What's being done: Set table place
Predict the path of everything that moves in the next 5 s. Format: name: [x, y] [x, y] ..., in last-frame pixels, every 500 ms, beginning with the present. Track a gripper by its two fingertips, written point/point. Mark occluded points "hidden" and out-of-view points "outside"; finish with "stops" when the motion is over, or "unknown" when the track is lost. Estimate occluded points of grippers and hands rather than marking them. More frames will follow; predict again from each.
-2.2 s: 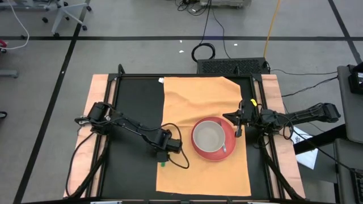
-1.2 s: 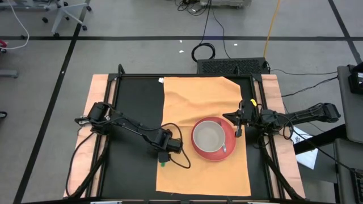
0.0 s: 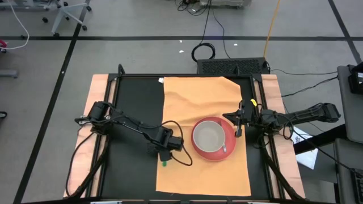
gold spoon with green handle: [167, 148] [167, 148] [167, 148] [167, 148] [172, 148] [173, 147] [177, 145] [185, 140] [192, 133] [199, 130] [212, 137]
left gripper: [164, 151]/[174, 148] [164, 151]/[174, 148] [164, 151]/[174, 148] [164, 151]/[174, 148] [169, 149]/[173, 148] [171, 149]/[173, 148] [176, 148]/[178, 147] [187, 144]/[188, 143] [200, 138]/[201, 136] [209, 133]/[209, 132] [221, 139]/[221, 138]

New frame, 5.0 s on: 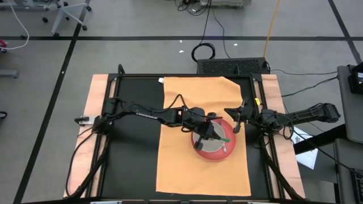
left gripper: [221, 139]/[221, 138] [218, 138]/[218, 136] [217, 137]/[217, 135] [216, 138]/[217, 136] [216, 139]/[217, 136] [216, 140]/[217, 136] [214, 139]/[216, 134] [203, 131]/[206, 124] [180, 122]/[182, 118] [158, 113]/[158, 111] [146, 106]/[145, 104]

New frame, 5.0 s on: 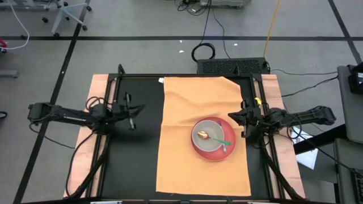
left gripper: [146, 106]/[145, 104] [146, 109]/[146, 108] [145, 114]/[145, 113] [145, 120]/[144, 118] [145, 123]/[145, 121] stops

